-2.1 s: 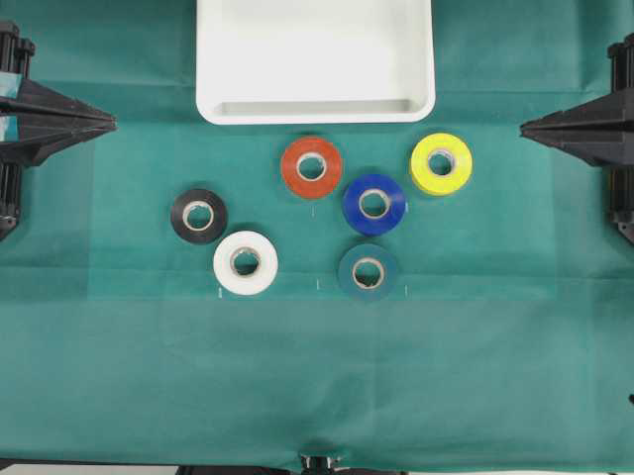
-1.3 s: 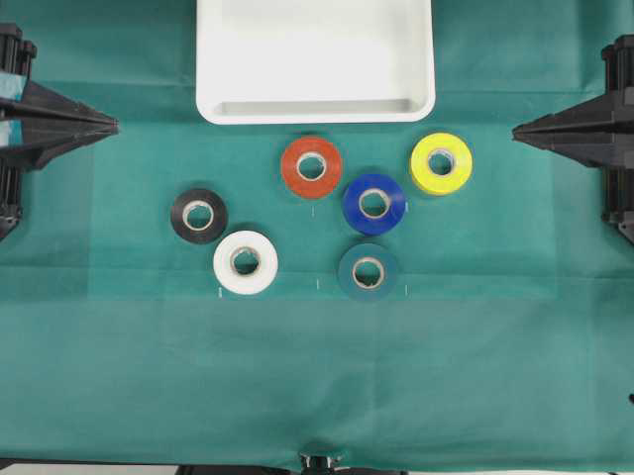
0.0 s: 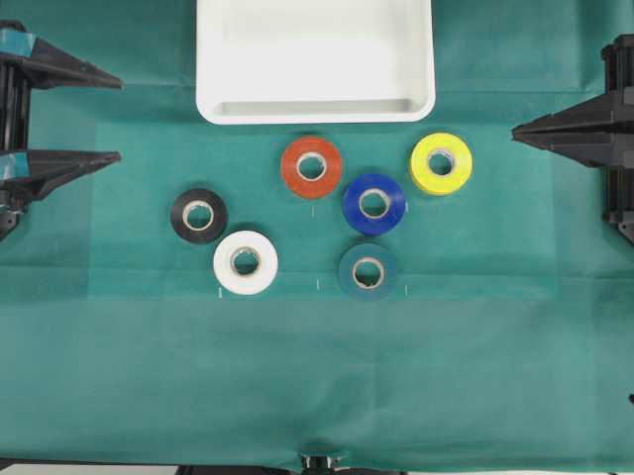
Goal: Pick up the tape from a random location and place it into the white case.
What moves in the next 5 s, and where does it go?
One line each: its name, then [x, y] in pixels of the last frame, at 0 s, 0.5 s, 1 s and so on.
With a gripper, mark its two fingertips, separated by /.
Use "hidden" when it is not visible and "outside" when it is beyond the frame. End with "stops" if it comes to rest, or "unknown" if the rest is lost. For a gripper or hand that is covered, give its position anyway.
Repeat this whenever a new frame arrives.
robot's left gripper: [123, 76]/[119, 169] [120, 55]/[122, 147] [124, 55]/[127, 147] [169, 50]/[172, 142] [172, 58]/[176, 145] [166, 82]/[176, 160] [166, 84]/[178, 162] [168, 87]/[181, 163] [180, 124]/[194, 193] [191, 143]/[204, 208] [193, 154]/[205, 217]

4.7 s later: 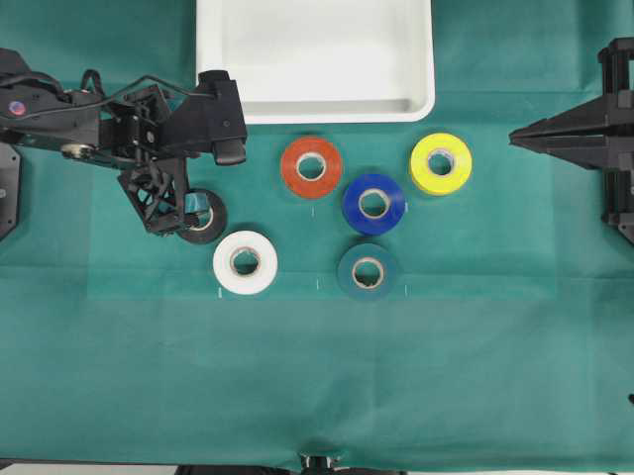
black tape roll: [199, 216] [199, 216] [199, 216] [199, 216] [200, 210] [199, 210] [193, 202] [181, 192] [163, 180] stops
robot's left gripper: [195, 151]/[206, 215] [189, 157]/[201, 219] [187, 159]/[199, 220] [189, 169]/[197, 210] [195, 187]/[197, 198] [195, 187]/[197, 198] [188, 179]/[190, 191] [178, 164]/[180, 178] [161, 150]/[163, 165] stops

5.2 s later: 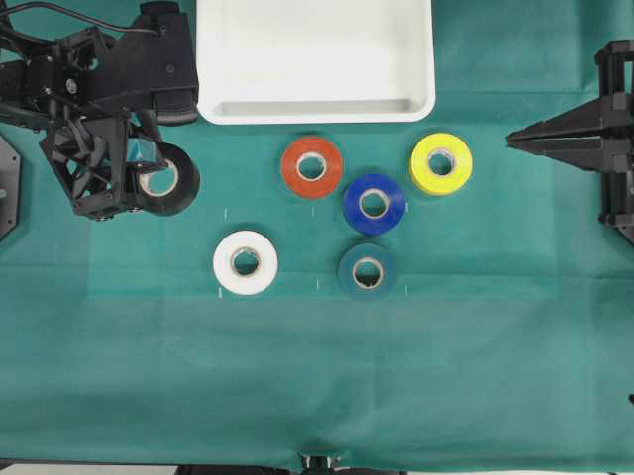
black tape roll: [161, 179] [162, 165] [154, 102] [168, 54] [215, 34] [262, 14] [305, 1] [311, 6] [310, 8] [308, 29] [305, 35]
robot's left gripper: [159, 149]/[161, 164] [159, 141]/[161, 156] [147, 70]/[151, 84] [130, 17]/[136, 30] outside/[167, 12] outside outside outside outside outside/[307, 13] [301, 5]/[305, 16]

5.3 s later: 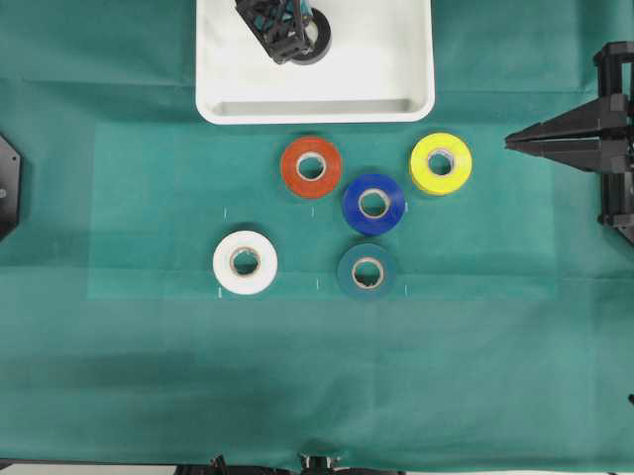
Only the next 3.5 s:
black tape roll: [303, 37] [302, 42] [304, 48] stops
robot's left gripper: [300, 12]/[303, 23] [299, 17]/[303, 28] [292, 0]/[310, 55] [286, 2]/[305, 59] outside/[299, 27] outside/[288, 11] stops

